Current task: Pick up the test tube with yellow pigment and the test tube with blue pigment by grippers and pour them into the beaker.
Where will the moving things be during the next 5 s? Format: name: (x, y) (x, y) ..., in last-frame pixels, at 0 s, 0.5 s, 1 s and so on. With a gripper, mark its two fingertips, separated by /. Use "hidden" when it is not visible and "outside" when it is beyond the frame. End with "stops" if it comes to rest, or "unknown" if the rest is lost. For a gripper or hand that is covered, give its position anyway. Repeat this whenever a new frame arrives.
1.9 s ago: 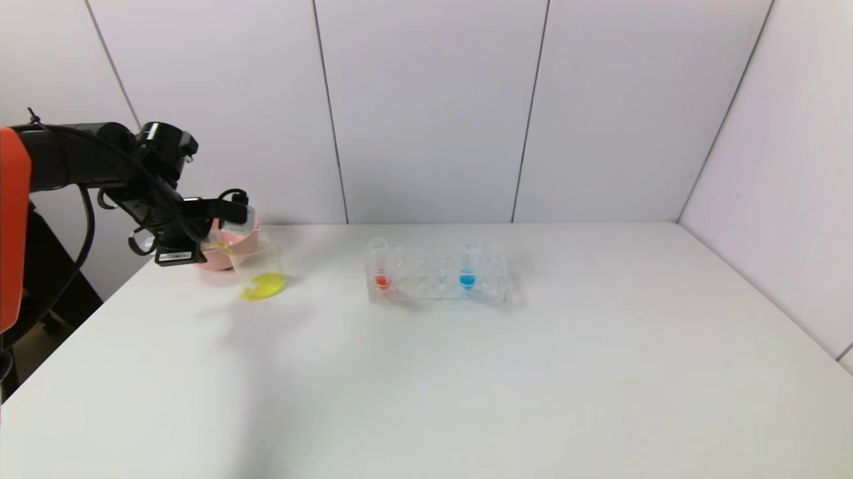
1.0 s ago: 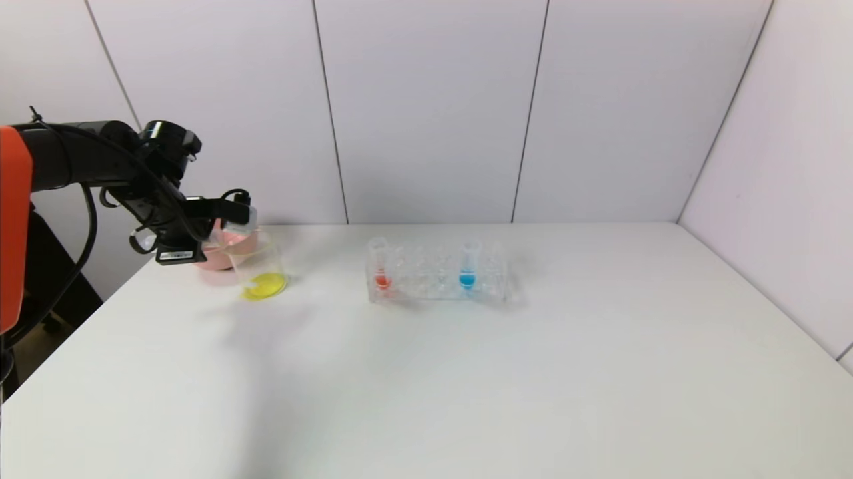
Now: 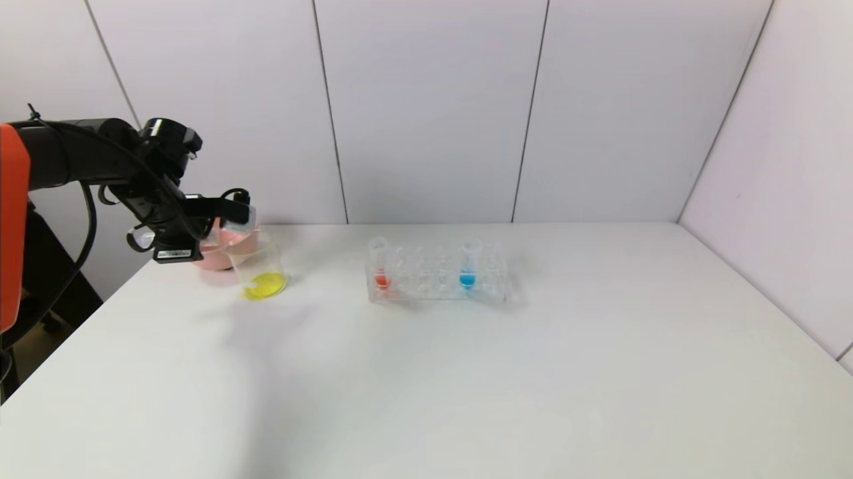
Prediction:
test tube with yellow pigment: (181, 237) (180, 230) (189, 225) (197, 209) (195, 182) (194, 177) (211, 207) (232, 225) (231, 241) stops
robot's left gripper: (199, 234)/(198, 248) (197, 228)/(196, 243) (202, 224)/(200, 239) (227, 219)/(235, 230) (205, 155)/(218, 160) (197, 161)/(211, 162) (204, 183)/(218, 185) (191, 183)/(227, 187) (170, 150)/(219, 151) (165, 83)/(220, 76) (247, 48)/(310, 51)

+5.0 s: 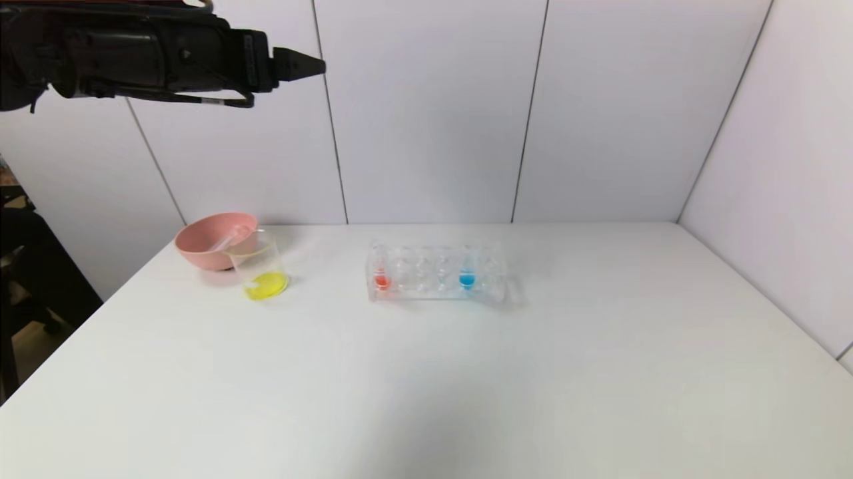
robot's left gripper: (247, 48)/(310, 51) (278, 125)/(352, 138) (337, 181)/(414, 187) (405, 229)/(478, 233) (435, 251)/(501, 257) (438, 252)/(499, 257) (431, 245)/(488, 248) (425, 238)/(480, 241) (433, 238)/(476, 240) (448, 240)/(463, 240) (448, 239)/(464, 240)

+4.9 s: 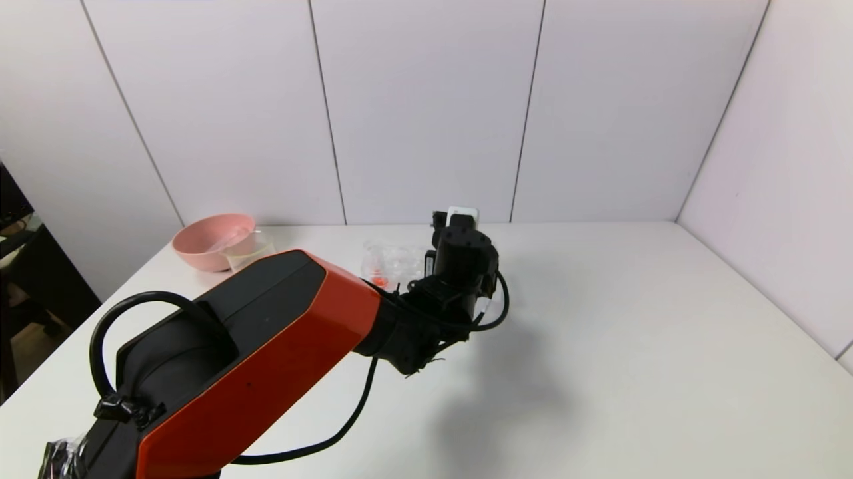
test tube with blue pigment: hidden hidden hidden hidden hidden hidden (317, 170) (223, 183) (170, 191) (165, 176) (154, 173)
robot's left gripper: (448, 239)/(464, 240) (450, 237)/(466, 238) (454, 228)/(471, 229) (459, 204)/(477, 206) (458, 186)/(477, 188) (426, 146)/(446, 147) (312, 132)/(335, 133) (199, 143)/(221, 143) (153, 161)/(174, 159) (154, 151)/(173, 150) (152, 148)/(169, 151)

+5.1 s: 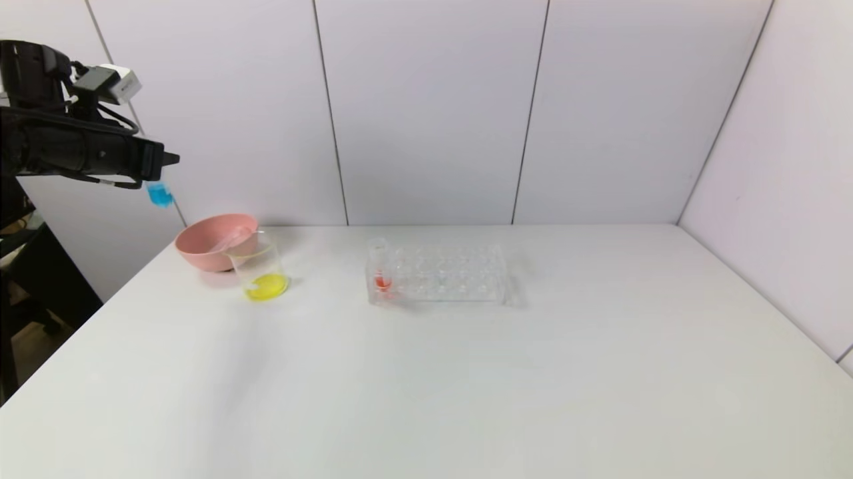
test tube with blue pigment: (152, 173) (188, 176) (185, 197) (177, 213) (177, 221) (179, 226) (182, 231) (183, 232) stops
robot's left gripper: (154, 147)/(170, 151) (193, 150)/(204, 158) (198, 173)/(205, 183) (192, 198)/(195, 211) (195, 205)/(196, 219) (201, 208)/(201, 223) (202, 217)/(202, 232) (205, 220)/(204, 234) (205, 221)/(204, 235) (206, 220)/(205, 235) (215, 219)/(213, 234)

